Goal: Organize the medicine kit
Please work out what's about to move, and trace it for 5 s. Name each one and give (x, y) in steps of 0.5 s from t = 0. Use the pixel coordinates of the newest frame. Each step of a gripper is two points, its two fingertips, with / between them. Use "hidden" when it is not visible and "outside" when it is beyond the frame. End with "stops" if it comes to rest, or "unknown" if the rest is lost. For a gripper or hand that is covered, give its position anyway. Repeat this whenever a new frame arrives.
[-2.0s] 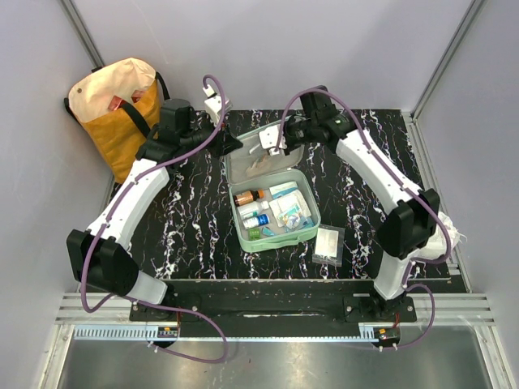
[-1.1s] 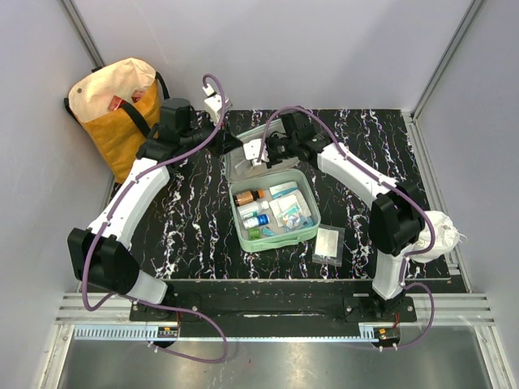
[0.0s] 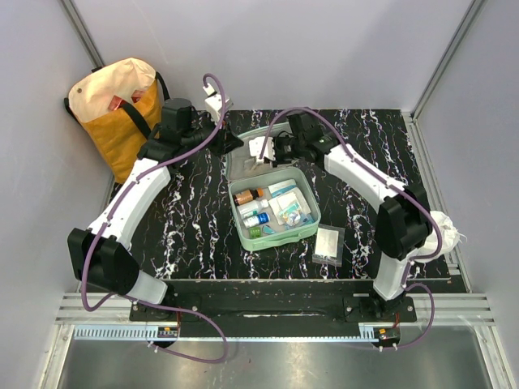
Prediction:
clear bag with white gauze pad: (328, 245) (328, 245) (328, 245) (328, 245) (328, 245) (328, 245) (328, 245) (328, 245) (328, 244) (326, 243) (327, 230)
robot's right gripper: (264, 157)/(264, 154) (265, 153)/(266, 145) (263, 139)/(263, 139) (264, 152)/(264, 152) (266, 152)/(266, 152) (274, 151)/(287, 130) (326, 143)/(354, 142) (337, 201)/(357, 214) (333, 234)/(352, 247) (330, 232)/(337, 236) (336, 228)/(336, 228)

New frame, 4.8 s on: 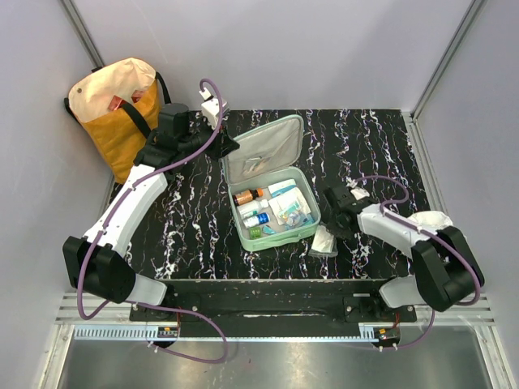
clear bag with white gauze pad: (324, 241) (327, 206) (292, 143) (260, 142) (257, 149) (251, 162) (251, 164) (251, 161) stops
robot's right gripper: (333, 233)/(334, 234) (341, 197)/(341, 197) (293, 124)/(293, 124) (262, 129)/(262, 129) (262, 139)/(262, 139) (255, 147)/(255, 147) (261, 152)/(261, 152) (260, 148)/(259, 132) (258, 128)/(258, 128) (259, 140)/(259, 140) (260, 153)/(260, 153)

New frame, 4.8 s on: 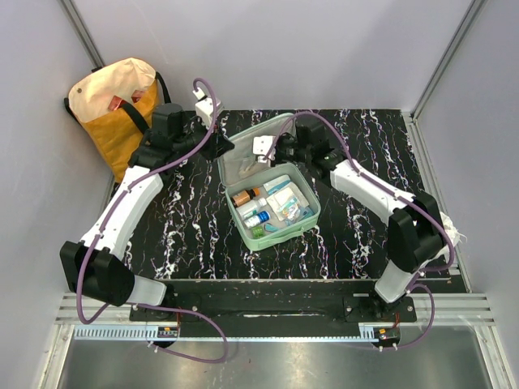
mint green medicine case: (267, 184) (267, 184) (267, 184) (272, 195) (275, 203) (275, 203) (272, 202) (283, 201) stops
robot's left gripper: (231, 143)/(233, 144) (232, 143)/(234, 145) (231, 143)/(233, 144) (243, 165)/(248, 173) (230, 175)/(243, 190) (240, 146)/(257, 151) (244, 180)/(258, 182) (246, 206)/(259, 206) (238, 202)/(255, 202) (242, 137)/(258, 139) (253, 175)/(263, 176)
robot's right gripper: (258, 147)/(258, 147) (259, 145)/(259, 145) (273, 134)/(275, 130) (332, 128)/(356, 126) (333, 155)/(353, 160) (304, 205)/(320, 217) (292, 203)/(309, 218) (296, 165)/(313, 178) (323, 149)/(343, 160) (317, 200)/(335, 215) (306, 205)/(323, 221)

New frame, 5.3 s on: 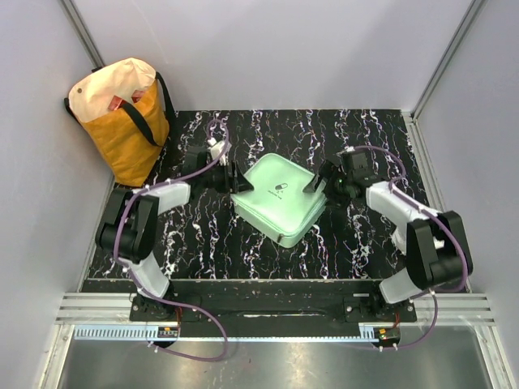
robot's left gripper: (243, 187)/(254, 188) (239, 207)/(256, 208) (226, 196)/(249, 197) (243, 207)/(269, 209) (252, 198)/(277, 199) (259, 198)/(284, 199) (260, 199)/(285, 201) (260, 200)/(285, 202) (261, 199)/(286, 201) (258, 201)/(282, 204) (251, 223)/(274, 222)
robot's right gripper: (304, 190)/(323, 203) (302, 169)/(322, 179) (315, 192)/(334, 195) (302, 234)/(317, 234) (303, 233)/(311, 233) (305, 230)/(312, 230) (307, 230)/(313, 229) (309, 227)/(311, 227) (312, 227)/(316, 227) (309, 231)/(309, 231) (302, 233)/(302, 233)

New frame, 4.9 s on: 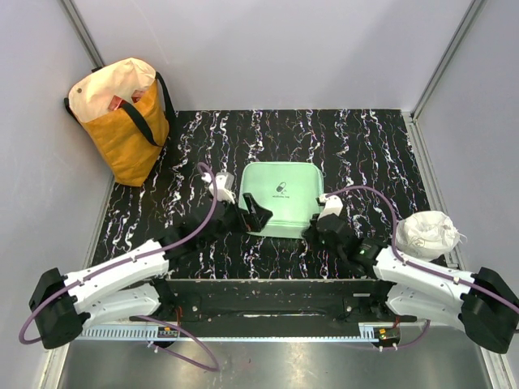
mint green medicine case: (281, 199) (280, 198) (285, 196) (292, 193) (295, 192) (295, 192) (295, 192) (296, 191) (298, 190) (301, 190) (303, 189)
robot's left gripper: (248, 212)/(271, 213) (258, 227)/(277, 219) (260, 223)/(274, 212) (269, 210)/(269, 210) (269, 209)/(269, 209) (269, 208)/(269, 208) (270, 209)/(270, 209) (266, 214)/(266, 214) (262, 213)/(271, 208) (253, 191)/(271, 181) (260, 197)/(272, 192)
robot's right gripper: (305, 234)/(305, 234) (299, 234)/(299, 234) (296, 236)/(296, 236) (296, 236)/(297, 236) (300, 226)/(309, 225) (292, 230)/(301, 231) (295, 230)/(300, 231) (302, 229)/(302, 229) (295, 227)/(305, 229) (302, 226)/(314, 229) (302, 223)/(314, 227)

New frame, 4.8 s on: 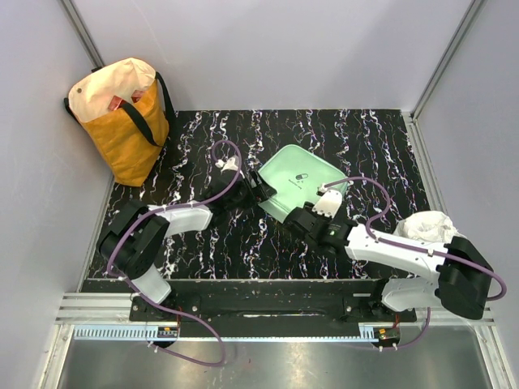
mint green medicine case: (302, 190) (305, 189) (306, 189) (306, 189) (302, 187) (288, 188) (282, 192) stops
robot's left gripper: (258, 199)/(275, 191) (267, 191)/(269, 190) (261, 203)/(261, 203) (241, 169)/(261, 163) (261, 162)/(276, 161) (249, 187)/(261, 186) (222, 190)/(244, 189) (262, 168)/(285, 174) (279, 180)/(300, 188) (283, 181)/(301, 190) (286, 184)/(301, 194)
robot's right gripper: (302, 224)/(314, 227) (297, 226)/(308, 229) (316, 213)/(328, 219) (331, 204)/(351, 217) (315, 197)/(335, 208) (304, 188)/(325, 193) (311, 176)/(335, 178) (307, 222)/(324, 220) (308, 222)/(320, 221) (307, 220)/(321, 217) (315, 215)/(315, 215)

